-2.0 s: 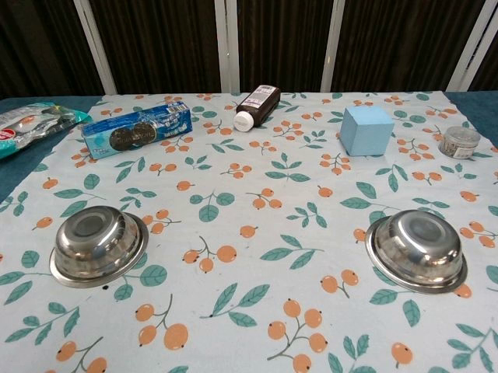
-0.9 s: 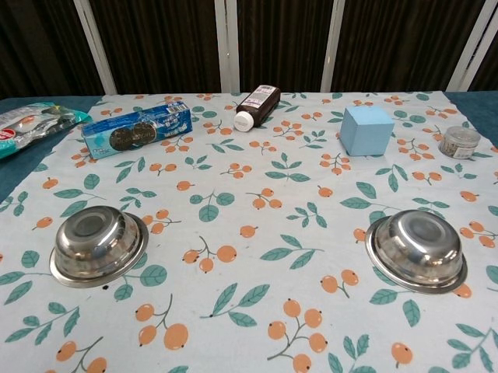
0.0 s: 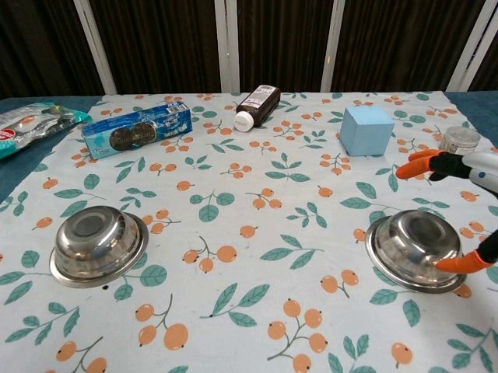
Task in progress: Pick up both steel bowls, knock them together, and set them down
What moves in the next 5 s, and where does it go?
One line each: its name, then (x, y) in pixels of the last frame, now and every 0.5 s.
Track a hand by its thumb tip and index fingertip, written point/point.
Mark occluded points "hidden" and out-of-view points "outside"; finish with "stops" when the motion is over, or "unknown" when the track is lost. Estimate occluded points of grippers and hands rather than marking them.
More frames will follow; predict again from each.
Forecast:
steel bowl: (416, 251) (416, 251) (416, 251) (413, 249) (410, 245) (408, 231) (429, 187) (460, 157) (470, 159) (470, 162) (476, 164)
left robot hand: outside outside outside outside outside outside outside (11, 263)/(74, 166) (56, 268)/(115, 178) (74, 283)/(132, 198) (79, 285)/(137, 204)
right robot hand: (437, 266)/(398, 174) (430, 278)/(390, 193) (427, 275)/(393, 197) (426, 281)/(391, 205) (424, 278)/(387, 203) (421, 261)/(386, 186) (442, 218)/(408, 139) (474, 189)/(441, 110) (484, 189)/(452, 112) (484, 191)/(450, 118) (488, 193)/(457, 120)

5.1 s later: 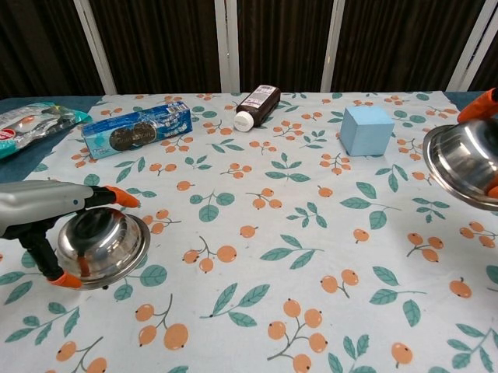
steel bowl: (101, 248) (105, 256) (111, 235) (107, 203) (99, 139) (90, 71) (122, 53) (149, 47) (167, 20) (193, 41) (224, 49)
steel bowl: (477, 164) (479, 166) (481, 167) (483, 152) (475, 100) (461, 31) (424, 19) (397, 37) (373, 47) (366, 43) (337, 33)
left robot hand: (80, 284)/(138, 204) (86, 291)/(142, 208) (93, 270)/(141, 199) (94, 239)/(135, 163) (96, 178)/(120, 92) (97, 111)/(89, 19) (132, 91)/(110, 0) (167, 89)/(132, 0) (189, 39)/(149, 0) (213, 55)/(178, 0) (247, 66)/(206, 2)
right robot hand: (489, 194)/(459, 120) (490, 195)/(461, 121) (493, 196)/(463, 123) (495, 180)/(468, 106) (487, 121)/(470, 54) (481, 23)/(482, 0) (456, 5)/(446, 0) (421, 30)/(418, 0) (389, 49)/(393, 0) (381, 41)/(384, 0) (346, 18)/(351, 0)

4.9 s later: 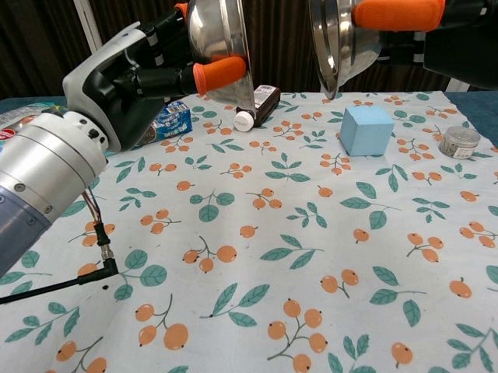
steel bowl: (223, 49) (232, 48) (242, 53) (227, 55) (233, 58) (216, 44) (210, 44) (245, 59) (229, 53) (199, 61) (167, 111)
steel bowl: (345, 30) (304, 45) (297, 47) (308, 46) (303, 52) (318, 42) (323, 38) (306, 50) (333, 35) (378, 30) (397, 82)
left robot hand: (244, 66)/(205, 2) (255, 67)/(212, 0) (268, 78)/(222, 3) (255, 83)/(208, 4) (263, 90)/(215, 8) (245, 70)/(196, 4) (240, 70)/(193, 0) (277, 90)/(225, 7) (259, 83)/(211, 2) (219, 106)/(197, 0) (172, 149)/(175, 58)
right robot hand: (356, 13)/(358, 0) (305, 36)/(321, 0) (294, 38)/(315, 0) (307, 34)/(324, 0) (300, 42)/(320, 3) (316, 32)/(333, 2) (325, 23)/(339, 0) (304, 41)/(324, 1) (338, 20)/(351, 0) (384, 44)/(383, 0) (418, 114)/(374, 38)

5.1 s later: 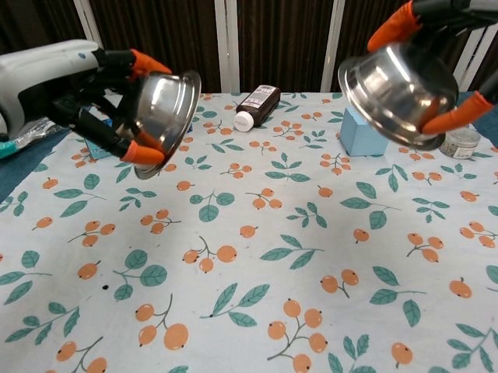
steel bowl: (161, 123) (123, 188) (111, 220) (99, 233) (103, 237) (127, 233) (143, 231) (148, 232) stops
steel bowl: (399, 96) (408, 188) (396, 223) (396, 229) (400, 229) (402, 226) (402, 223) (394, 230) (390, 236) stops
left robot hand: (163, 159)/(170, 73) (120, 217)/(137, 146) (108, 247)/(128, 181) (96, 263)/(121, 196) (99, 268)/(126, 201) (122, 263)/(147, 196) (135, 250)/(159, 180) (145, 239)/(168, 162) (107, 206)/(136, 116) outside outside
right robot hand: (424, 129)/(370, 47) (444, 218)/(367, 147) (429, 252)/(357, 184) (428, 257)/(359, 192) (430, 256)/(364, 192) (431, 252)/(367, 190) (432, 249)/(369, 187) (430, 244)/(365, 171) (444, 207)/(386, 123) (480, 178)/(453, 90) outside

